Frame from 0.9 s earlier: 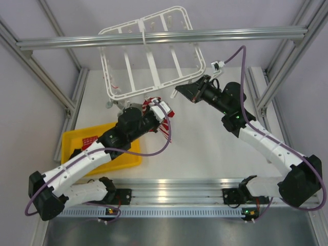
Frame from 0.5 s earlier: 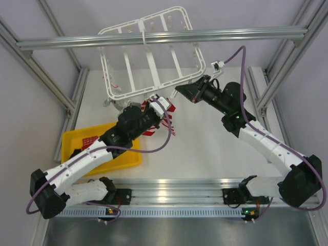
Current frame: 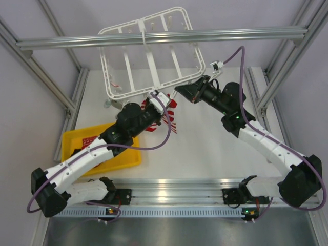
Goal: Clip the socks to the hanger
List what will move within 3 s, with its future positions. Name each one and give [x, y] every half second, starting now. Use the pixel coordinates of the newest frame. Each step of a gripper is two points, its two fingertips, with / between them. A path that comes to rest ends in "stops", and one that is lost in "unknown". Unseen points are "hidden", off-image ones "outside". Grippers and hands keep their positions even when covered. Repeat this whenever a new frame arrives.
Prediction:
red and white striped sock: [149, 115] [148, 116] [150, 116] [152, 117] [150, 115] [143, 116] [138, 118]
robot's left gripper: [169, 103]/[169, 103] [171, 100]/[171, 100] [171, 98]/[171, 98] [170, 91]/[173, 94] [159, 101]/[171, 111] [143, 116]/[156, 129] [111, 119]/[129, 129]
robot's right gripper: [176, 87]/[177, 87] [175, 88]/[176, 88] [172, 87]/[175, 86] [170, 88]/[174, 87] [175, 90]/[180, 88] [187, 107]/[200, 99] [206, 119]/[221, 110]

